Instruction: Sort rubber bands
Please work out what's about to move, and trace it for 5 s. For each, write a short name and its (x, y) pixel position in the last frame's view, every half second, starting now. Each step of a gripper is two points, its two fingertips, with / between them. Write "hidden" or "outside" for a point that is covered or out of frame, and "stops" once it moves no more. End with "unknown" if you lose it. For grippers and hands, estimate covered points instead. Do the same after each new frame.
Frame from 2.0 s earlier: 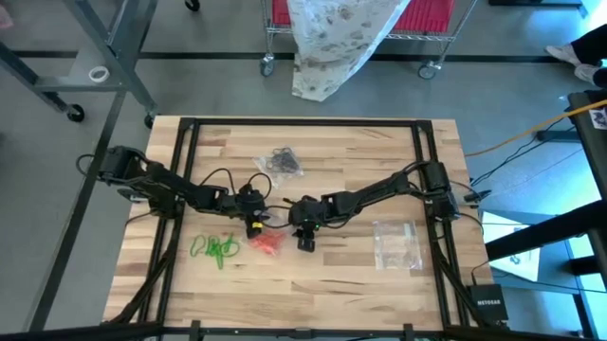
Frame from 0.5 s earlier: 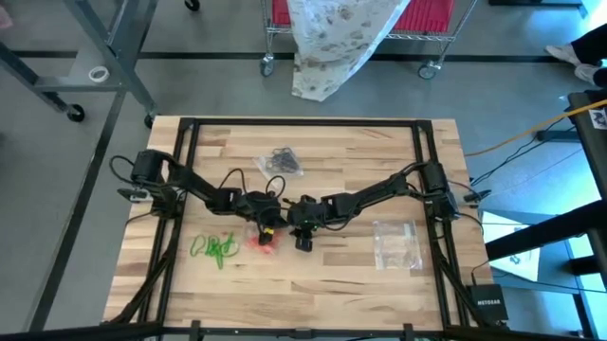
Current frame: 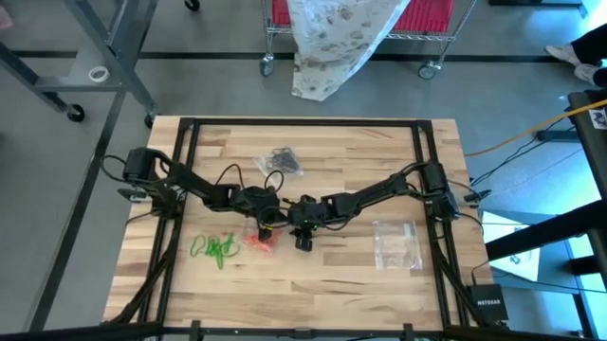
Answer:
robot's right gripper: (292, 233)/(294, 224) (292, 233)/(294, 224) (294, 235)/(295, 226) (288, 234)/(288, 225) (287, 234)/(287, 225) (288, 231)/(289, 222) (295, 236)/(296, 227) (302, 244)/(303, 236) (292, 235)/(293, 226) (285, 231)/(287, 222) (286, 232)/(288, 224)

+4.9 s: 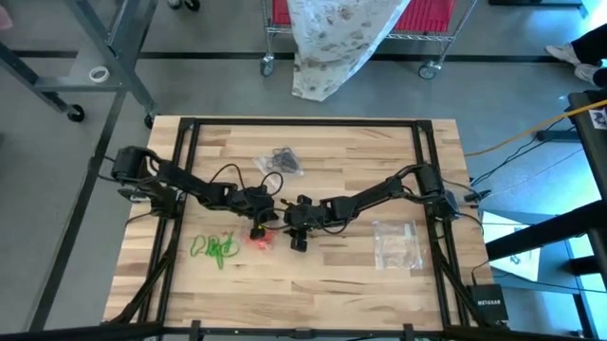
robot's right gripper: (286, 232)/(288, 223) (286, 233)/(288, 224) (287, 233)/(288, 224) (287, 233)/(289, 224) (287, 233)/(289, 225) (287, 233)/(289, 225) (280, 230)/(281, 221) (278, 226)/(280, 218) (280, 218)/(280, 218) (285, 221)/(285, 221) (294, 225)/(295, 224)

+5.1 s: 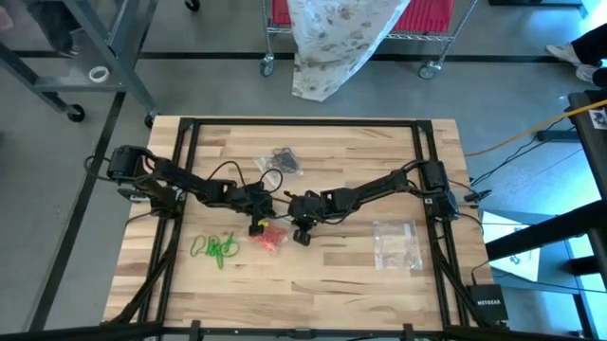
robot's right gripper: (297, 226)/(297, 226) (299, 231)/(299, 231) (295, 228)/(295, 228) (290, 223)/(290, 223) (289, 221)/(289, 221) (287, 221)/(287, 221) (286, 222)/(286, 221) (286, 217)/(286, 217) (289, 218)/(289, 218) stops

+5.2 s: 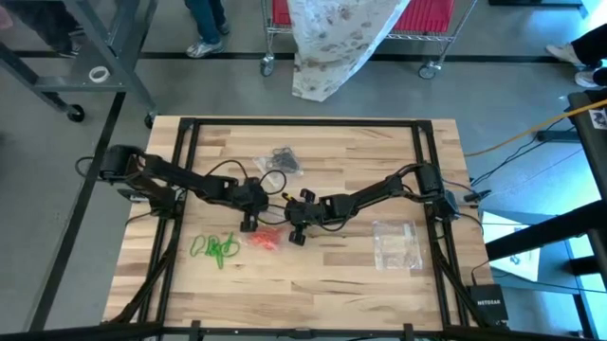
clear bag of red rubber bands: (267, 230) (266, 230) (260, 229) (254, 224) (254, 224) (254, 224) (239, 205) (230, 186) stops
empty clear zip bag: (396, 244) (396, 244) (396, 244) (396, 244) (396, 244) (396, 244) (396, 244) (396, 244) (396, 244) (396, 244) (379, 241)
robot's left gripper: (261, 210)/(261, 210) (253, 208)/(253, 208) (243, 207)/(243, 207) (244, 201)/(244, 201) (254, 225)/(254, 225) (256, 258)/(256, 258) (259, 216)/(259, 217) (256, 201)/(256, 201) (258, 223)/(258, 223) (262, 235)/(262, 235) (263, 235)/(263, 235)
robot's right gripper: (292, 222)/(292, 221) (292, 222)/(292, 222) (291, 223)/(292, 223) (292, 223)/(292, 223) (293, 229)/(293, 229) (287, 243)/(287, 242) (286, 243)/(286, 243) (286, 250)/(286, 249) (338, 247)/(339, 247) (387, 241)/(396, 233) (354, 243)/(362, 237)

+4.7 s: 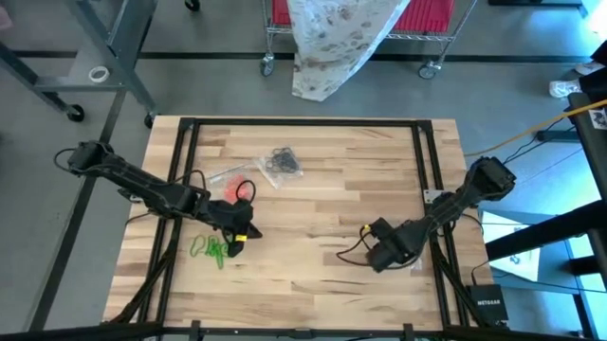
empty clear zip bag: (396, 244) (366, 241) (345, 240) (343, 240) (334, 243) (316, 252) (304, 257) (303, 256) (301, 256) (299, 259) (296, 256)
robot's left gripper: (262, 236)/(262, 236) (265, 235)/(265, 235) (281, 237)/(281, 237) (306, 230)/(306, 230) (301, 238)/(301, 238) (300, 248)/(300, 248) (282, 231)/(282, 231) (288, 225)/(290, 233) (289, 225)/(291, 234) (290, 231)/(291, 240) (294, 240)/(294, 242)
robot's right gripper: (383, 247)/(392, 240) (325, 238)/(332, 232) (337, 237)/(343, 227) (356, 232)/(364, 225) (351, 239)/(360, 235) (312, 254)/(318, 248) (321, 254)/(326, 245) (324, 262)/(329, 253) (322, 269)/(326, 259) (317, 264)/(321, 254) (316, 261)/(321, 250)

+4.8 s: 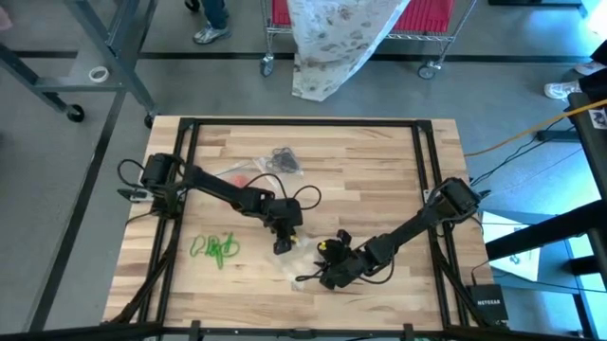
empty clear zip bag: (298, 260) (294, 251) (285, 242) (283, 238) (284, 234) (285, 229) (287, 230) (285, 232) stops
robot's left gripper: (294, 236)/(294, 245) (287, 230)/(287, 230) (272, 220)/(272, 220) (273, 215)/(273, 215) (273, 211)/(273, 211) (273, 211)/(273, 211) (273, 220)/(272, 224) (282, 218)/(280, 233) (300, 226)/(298, 240) (307, 232)/(305, 246) (306, 236)/(305, 242)
robot's right gripper: (316, 261)/(321, 250) (316, 262)/(320, 251) (321, 254)/(325, 241) (302, 249)/(306, 235) (304, 251)/(308, 238) (304, 234)/(308, 225) (308, 231)/(308, 231) (306, 236)/(306, 236) (300, 236)/(300, 236) stops

